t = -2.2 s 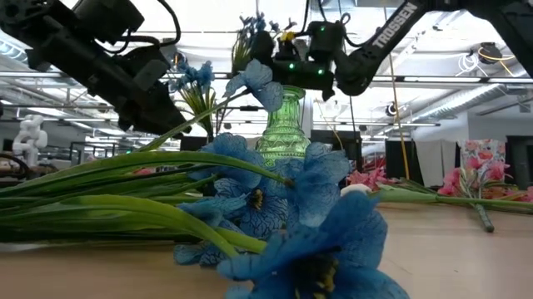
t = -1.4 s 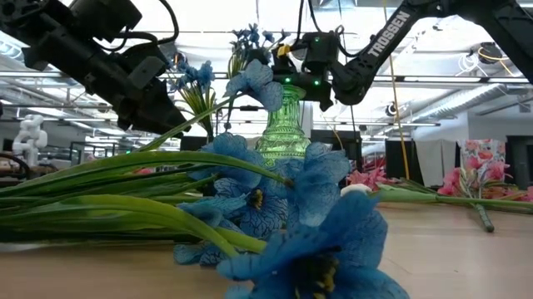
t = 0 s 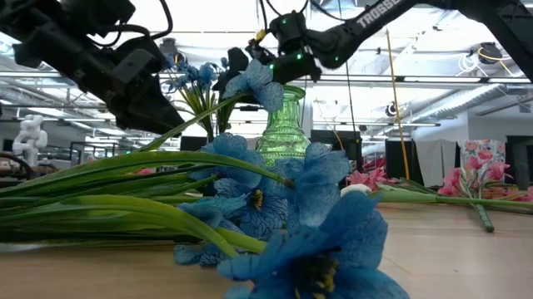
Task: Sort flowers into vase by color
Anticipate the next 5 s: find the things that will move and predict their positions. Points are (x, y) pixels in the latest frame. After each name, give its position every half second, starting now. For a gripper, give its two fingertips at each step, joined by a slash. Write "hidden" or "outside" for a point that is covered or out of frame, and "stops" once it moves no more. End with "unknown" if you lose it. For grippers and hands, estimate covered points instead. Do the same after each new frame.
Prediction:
blue flower bunch: (208, 208) (208, 208) (208, 208) (208, 208) (209, 208) (212, 213) (217, 208) (183, 191) (167, 7) (62, 6) (142, 6)
white tulip: hidden hidden hidden hidden hidden hidden hidden hidden (158, 158) (150, 199) (150, 199)
white tulip: hidden hidden hidden hidden hidden hidden hidden hidden (110, 149) (108, 190) (108, 190)
robot's left gripper: (180, 138)/(185, 131) (178, 135)/(181, 127) (180, 121)/(179, 108) (166, 38)/(145, 4) (55, 78)/outside (44, 209)/outside (71, 214)/outside (68, 216)/(61, 218) (163, 8)/(161, 6) outside outside
robot's right gripper: (216, 86)/(230, 97) (243, 61)/(256, 74) (277, 2)/(286, 21) outside/(333, 7) outside/(338, 4) outside outside outside outside outside outside

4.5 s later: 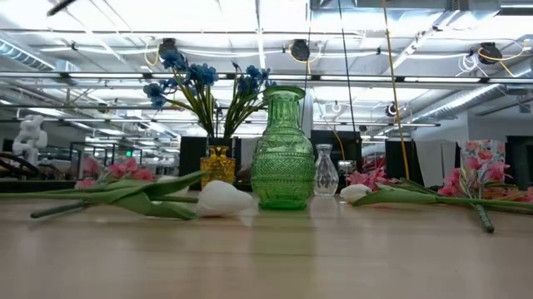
blue flower bunch: (62, 6) (142, 6) (208, 7) (217, 12) (222, 16) (229, 20) (236, 24) (242, 27) (239, 28) (226, 27) (225, 27)
robot's left gripper: outside outside outside outside outside outside outside outside outside outside (250, 3)/(251, 3)

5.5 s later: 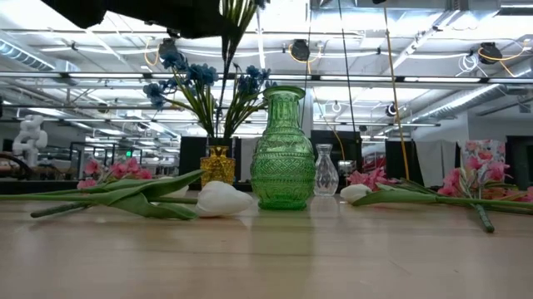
blue flower bunch: (233, 29) (238, 45) (239, 58) (240, 70) (241, 82) (237, 88) (231, 91) (227, 88) (225, 89) (224, 91) (223, 93)
robot's left gripper: (239, 32)/(239, 32) (243, 46)/(244, 47) (245, 62)/(247, 62) (244, 70)/(245, 70) (242, 84)/(243, 84) (232, 91)/(238, 94) (216, 81)/(233, 90) (211, 51)/(230, 68) (198, 19)/(220, 30) outside outside

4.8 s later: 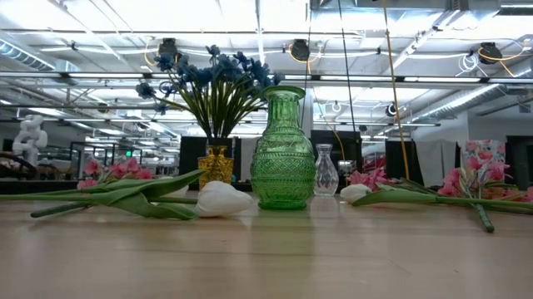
robot's left gripper: outside outside outside (123, 48)/(109, 27) (128, 73)/(121, 58) (131, 87)/(126, 76) (113, 126)/(115, 117) (73, 168)/(80, 168) (69, 180)/(71, 185) (69, 193)/(69, 196) (70, 200)/(71, 203)
robot's right gripper: outside outside (361, 36)/(359, 55) (391, 88)/(389, 97) (412, 118)/(414, 116) (398, 129)/(411, 132) (382, 114)/(392, 117) (383, 111)/(392, 114) (381, 109)/(389, 113) stops

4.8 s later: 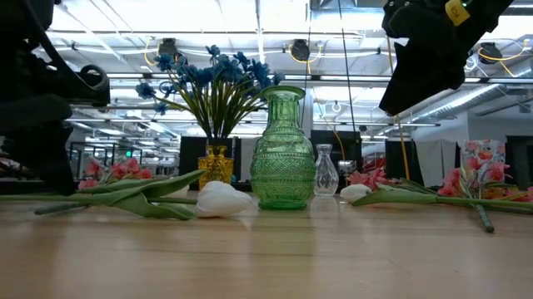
white tulip: (108, 190) (113, 179) (120, 161) (152, 61) (119, 13) (165, 4) (173, 7) (174, 9) hidden hidden hidden
robot's left gripper: (72, 195)/(72, 196) (72, 201)/(73, 204) (83, 164)/(84, 164) (155, 66)/(155, 66) outside outside outside outside outside outside outside
robot's right gripper: (382, 109)/(390, 114) (374, 103)/(383, 109) (371, 101)/(380, 107) (356, 79)/(363, 88) outside outside outside outside outside outside outside

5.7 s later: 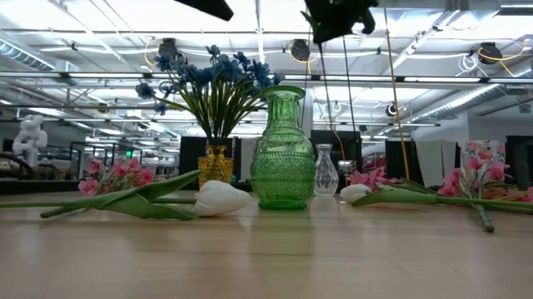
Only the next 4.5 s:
white tulip: (321, 46) (315, 53) (309, 61) (308, 69) (308, 77) (307, 86) stops
robot's left gripper: (232, 22)/(230, 26) (229, 16)/(225, 18) (228, 16)/(225, 18) (227, 18)/(224, 20) (227, 19)/(223, 20) (225, 21)/(221, 23) (225, 21)/(221, 24) (225, 21)/(222, 23) (225, 21)/(222, 22) (214, 34)/(212, 33)
robot's right gripper: (314, 43)/(315, 44) (306, 54)/(308, 54) (303, 62)/(304, 62) (302, 75)/(304, 75) (304, 80)/(309, 80) (301, 73)/(313, 74) (319, 18)/(331, 25) (357, 1)/(365, 16) (409, 68)/(420, 77) (405, 153)/(421, 147)

